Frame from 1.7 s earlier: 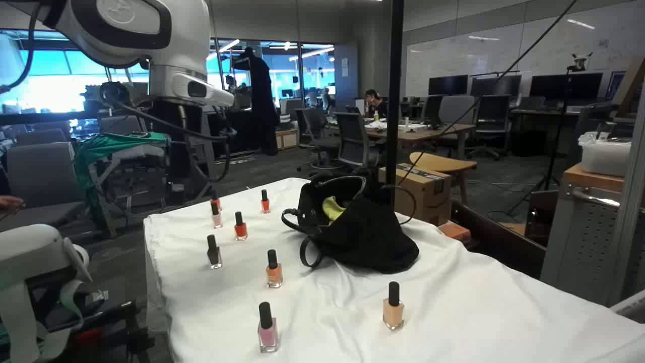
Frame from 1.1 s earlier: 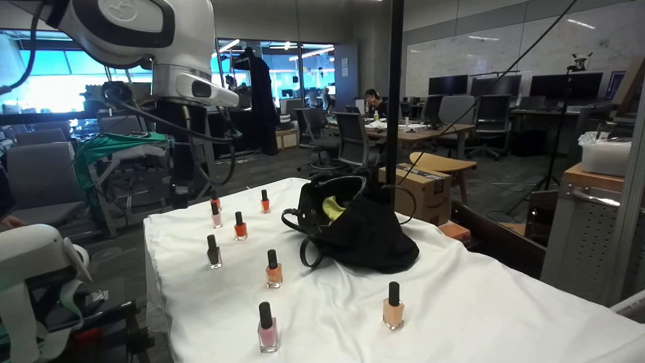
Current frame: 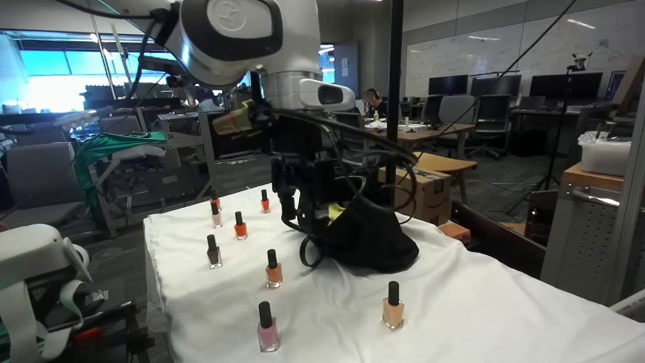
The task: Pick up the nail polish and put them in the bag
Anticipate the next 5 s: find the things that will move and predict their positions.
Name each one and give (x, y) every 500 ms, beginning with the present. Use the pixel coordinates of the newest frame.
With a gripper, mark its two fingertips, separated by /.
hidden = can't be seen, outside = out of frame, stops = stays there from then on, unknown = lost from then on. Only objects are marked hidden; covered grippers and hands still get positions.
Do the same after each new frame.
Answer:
peach nail polish bottle: (393, 307) (393, 307) (393, 307) (393, 307) (393, 307) (393, 307) (393, 307) (392, 307) (391, 307) (374, 284) (355, 234)
gripper: (320, 234)/(291, 221) (384, 274)/(344, 255) (404, 292)/(365, 267) (411, 310)/(372, 284) (412, 324)/(374, 297) (412, 327)/(373, 300) (412, 327)/(373, 300) (404, 327)/(381, 310) (402, 326)/(385, 313) (387, 310)/(370, 301) (370, 245)/(355, 245)

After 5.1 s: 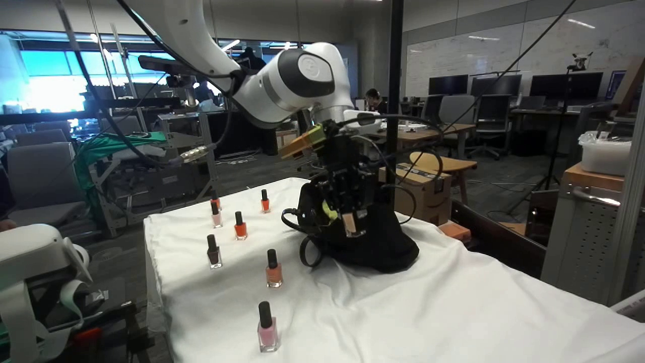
peach nail polish bottle: (350, 219) (333, 195) (327, 189) (330, 190) hidden hidden hidden hidden hidden hidden hidden
gripper: (364, 231)/(350, 232) (346, 200)/(334, 202) (340, 196)/(329, 198) (340, 198)/(330, 198) (354, 197)/(339, 196) (354, 193)/(332, 192) (322, 190)/(299, 188) (287, 199)/(268, 192) (258, 240)/(248, 223) (250, 290)/(246, 261) (255, 328)/(254, 290)

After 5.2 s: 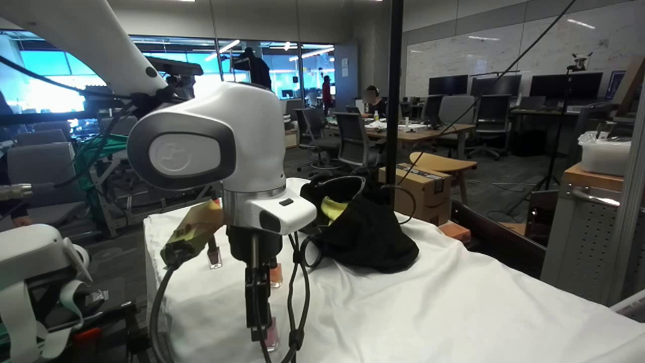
pink nail polish bottle: (267, 328) (267, 328) (267, 328) (267, 328) (267, 328) (266, 320) (286, 263) (301, 212) (312, 191) (329, 184) (342, 188)
gripper: (260, 337)/(260, 297) (270, 350)/(271, 308) (271, 358)/(274, 313) (272, 357)/(274, 318) (273, 349)/(274, 330) (270, 344)/(270, 326) (297, 277)/(292, 268) (313, 217)/(305, 214) (324, 194)/(315, 194) (342, 189)/(333, 189) (355, 193)/(347, 192)

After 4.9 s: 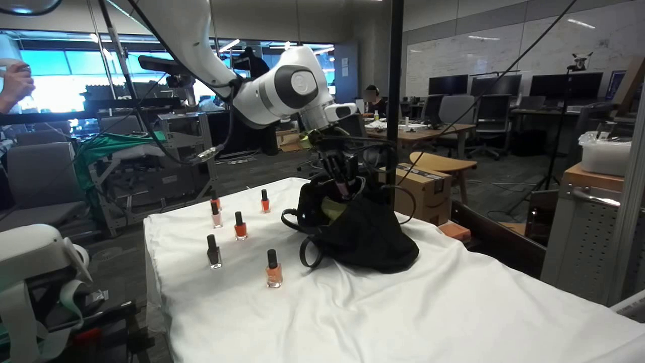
gripper: (355, 193)/(346, 192) (360, 192)/(348, 190) (363, 188)/(343, 186) (343, 188)/(322, 186) (310, 198)/(294, 191) (281, 229)/(273, 215) (262, 255)/(261, 234) (267, 267)/(269, 243) (265, 288)/(270, 259) stops

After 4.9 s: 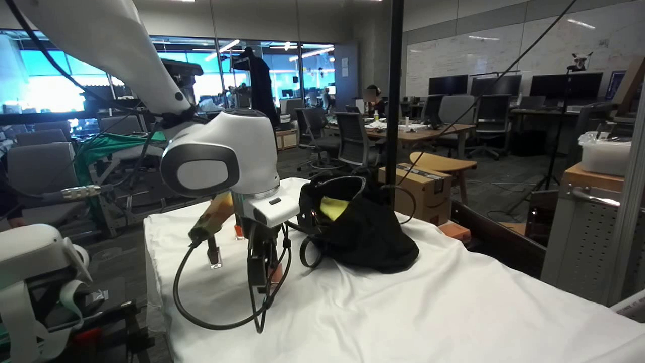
orange nail polish bottle: (273, 269) (273, 269) (275, 271) (286, 254) (304, 225) (321, 196) hidden hidden hidden hidden hidden
gripper: (265, 291)/(272, 262) (267, 290)/(272, 268) (272, 290)/(274, 277) (274, 283)/(274, 272) (293, 231)/(290, 226) (318, 202)/(313, 199) (342, 197)/(336, 195) (364, 201)/(357, 199) (373, 201)/(362, 197) (366, 200)/(350, 196) (340, 200)/(325, 196)

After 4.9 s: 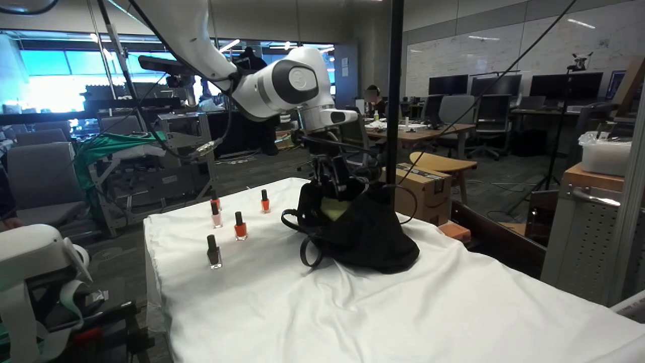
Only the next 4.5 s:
gripper: (344, 200)/(329, 196) (304, 207)/(294, 200) (260, 228)/(255, 217) (234, 253)/(230, 237) (229, 259)/(222, 240) (234, 267)/(227, 248) (235, 275)/(228, 255) (235, 274)/(229, 254) (231, 271)/(226, 253) (229, 263)/(224, 246)

